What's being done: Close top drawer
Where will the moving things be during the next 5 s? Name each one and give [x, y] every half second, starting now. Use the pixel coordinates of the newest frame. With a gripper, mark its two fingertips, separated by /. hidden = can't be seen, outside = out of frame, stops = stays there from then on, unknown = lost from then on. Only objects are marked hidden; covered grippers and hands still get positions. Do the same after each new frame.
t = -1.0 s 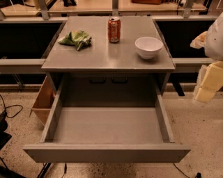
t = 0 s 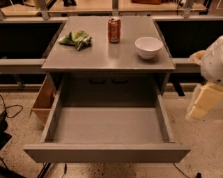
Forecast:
gray top drawer: [108, 113] [108, 113] [108, 113] [108, 113] [108, 113] [108, 113] [108, 113] [108, 112] [108, 107] [109, 102] [109, 99]
white gripper with yellow fingers: [190, 59]/[190, 119] [178, 98]/[175, 137] [167, 142]/[166, 160] [156, 173]/[158, 177] [145, 177]/[146, 177] [140, 177]/[142, 177] [138, 171]/[138, 174] [137, 163]/[135, 168] [135, 157]/[134, 161] [135, 152]/[134, 156] [136, 144]/[135, 147]

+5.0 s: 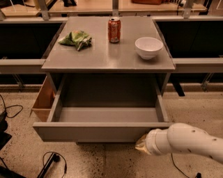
gray top drawer: [109, 99] [109, 93] [109, 89] [109, 85] [109, 83] [109, 80] [109, 78] [109, 77] [109, 77] [109, 73] [109, 73]
white gripper with yellow fingers: [136, 144]/[135, 147] [136, 139]/[136, 142] [137, 130]/[136, 133] [140, 120]/[139, 123] [144, 115]/[143, 119] [146, 111]/[145, 114] [149, 107]/[147, 110] [151, 104]/[149, 109] [152, 103]/[148, 113] [156, 96]/[147, 124] [156, 94]/[147, 126]

